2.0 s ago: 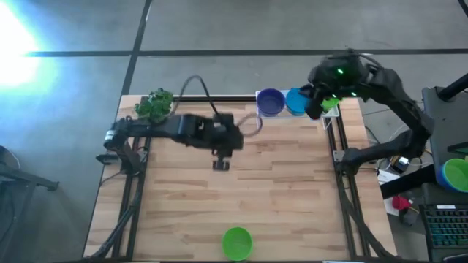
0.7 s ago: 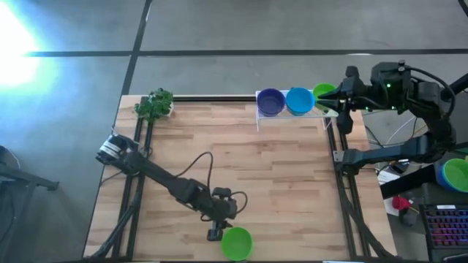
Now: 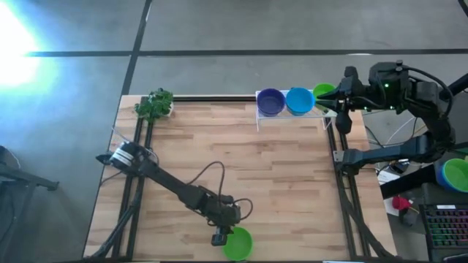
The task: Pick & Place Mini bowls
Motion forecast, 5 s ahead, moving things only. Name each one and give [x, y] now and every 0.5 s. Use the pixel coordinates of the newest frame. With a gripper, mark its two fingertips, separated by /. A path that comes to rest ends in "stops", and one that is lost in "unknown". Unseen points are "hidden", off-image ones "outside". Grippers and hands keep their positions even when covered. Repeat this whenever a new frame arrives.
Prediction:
green mini bowl: [237, 243] [237, 243] [242, 236] [260, 196] [260, 178] [259, 167] stops
robot's left gripper: [234, 228]/[233, 234] [233, 229]/[233, 234] [241, 220]/[241, 220] [254, 182]/[254, 182] [253, 155]/[253, 155] [251, 156]/[251, 156] [249, 155]/[251, 157] [245, 138]/[247, 141] [223, 120]/[226, 123] stops
robot's right gripper: [316, 102]/[317, 99] [316, 102]/[317, 99] [316, 102]/[317, 99] [317, 103]/[318, 99] [317, 104]/[318, 100] [317, 104]/[318, 100] [317, 104]/[318, 100] [305, 125]/[305, 122] [296, 142]/[296, 139] [275, 150]/[277, 145] [270, 160]/[272, 156]

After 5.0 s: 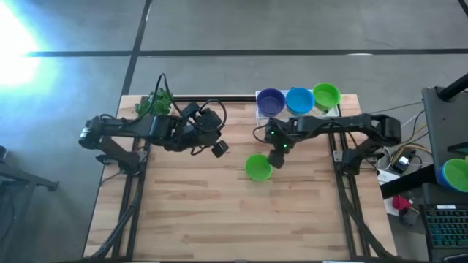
green mini bowl: [259, 167] [258, 168] [258, 168] [258, 169] [260, 171] [260, 172] [261, 172] [264, 168] [269, 157] [275, 146] [284, 130]
robot's right gripper: [270, 160]/[272, 156] [266, 161]/[267, 158] [265, 161]/[266, 160] [265, 160]/[265, 160] [265, 161]/[266, 160] [264, 163]/[265, 161] [266, 163]/[266, 162] [265, 161]/[265, 160] [272, 153]/[272, 153] [280, 143]/[280, 143] [289, 122]/[289, 122]

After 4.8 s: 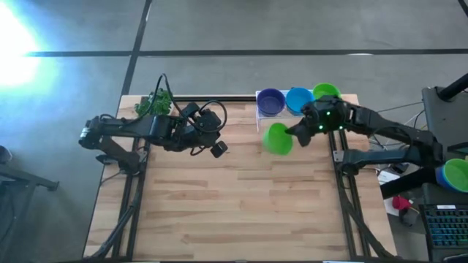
green mini bowl: [278, 139] [292, 116] [306, 100] [314, 93] [318, 89] [320, 87] [322, 89] [322, 89] [325, 93] [327, 96] [327, 96]
robot's right gripper: [285, 132]/[285, 132] [299, 106]/[299, 106] [318, 94]/[318, 94] [332, 85]/[332, 85] [333, 84]/[333, 84] [335, 82]/[335, 82] [337, 83]/[337, 83] [337, 83]/[337, 83] [335, 84]/[338, 83] [333, 85]/[338, 83] [330, 96]/[330, 96]

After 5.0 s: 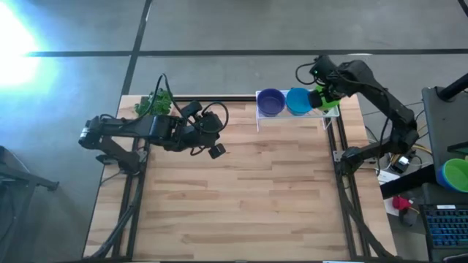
robot's left gripper: [220, 121]/[222, 125] [220, 121]/[222, 125] [220, 121]/[222, 125] [215, 118]/[217, 120] [193, 107]/[193, 107] [183, 117]/[183, 117] [164, 117]/[164, 117] [147, 115]/[147, 115] [140, 115]/[140, 115] [162, 127]/[162, 127] [179, 139]/[179, 139]
robot's right gripper: [330, 96]/[330, 96] [330, 99]/[330, 99] [333, 101]/[333, 101] [339, 99]/[339, 99] [317, 123]/[317, 123] [317, 155]/[317, 155] [332, 148]/[332, 148] [346, 144]/[346, 144] [354, 139]/[354, 139] [336, 147]/[336, 147] [312, 160]/[312, 160]

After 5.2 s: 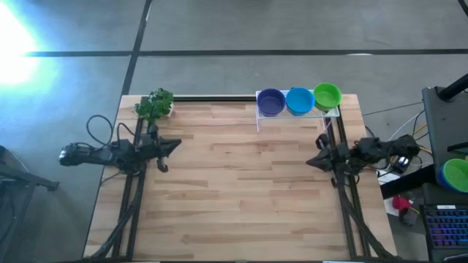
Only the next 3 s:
robot's right gripper: [307, 163]/[307, 163] [300, 164]/[300, 164] [298, 154]/[298, 154] stops

